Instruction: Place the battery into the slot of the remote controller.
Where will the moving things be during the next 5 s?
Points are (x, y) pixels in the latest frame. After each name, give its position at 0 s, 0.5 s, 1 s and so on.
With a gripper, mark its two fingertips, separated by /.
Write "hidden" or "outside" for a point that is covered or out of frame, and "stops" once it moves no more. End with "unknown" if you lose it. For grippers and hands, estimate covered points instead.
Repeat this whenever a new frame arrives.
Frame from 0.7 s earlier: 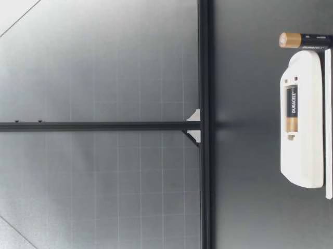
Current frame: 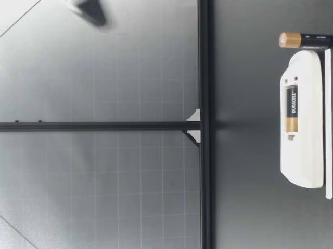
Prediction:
black and copper Duracell battery: (306, 41) (306, 41) (306, 41) (306, 41) (296, 47) (283, 55) (267, 75) (261, 92) (273, 95) (285, 97) (288, 103)
robot's left gripper: outside outside outside outside outside outside (175, 212)/(175, 212) (243, 171)/(243, 171) (274, 163)/(274, 163) stops
robot's right gripper: (74, 9)/(74, 9) (192, 33)/(192, 33) (231, 29)/(217, 39) (264, 33)/(244, 42) (277, 32)/(259, 39) (267, 38)/(259, 41) (210, 67)/(206, 69) (233, 75)/(227, 76) (243, 78)/(237, 78) (254, 76)/(248, 77) (260, 82)/(252, 82)

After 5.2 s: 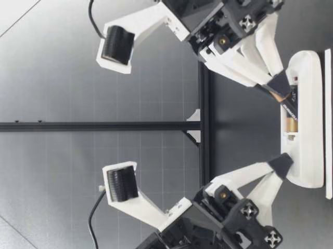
black and copper Duracell battery: (288, 104) (293, 100) (293, 100) (293, 100) (293, 101) (295, 105) (296, 106) (296, 106) stops
robot's left gripper: (274, 162)/(274, 162) (275, 163)/(275, 163) (275, 164)/(275, 164) (276, 164)/(276, 164) (277, 163)/(277, 163) (277, 163)/(277, 163) (274, 160)/(274, 160) (263, 111)/(263, 111) (279, 103)/(279, 103) (220, 133)/(220, 133) (186, 159)/(186, 159)
robot's right gripper: (262, 83)/(252, 84) (255, 91)/(241, 89) (203, 75)/(219, 66) (241, 61)/(243, 59) (253, 69)/(255, 66) (263, 76)/(265, 73) (256, 65)/(258, 63) (219, 42)/(221, 40) (220, 41)/(221, 40) (179, 70)/(180, 70) (161, 77)/(161, 78)

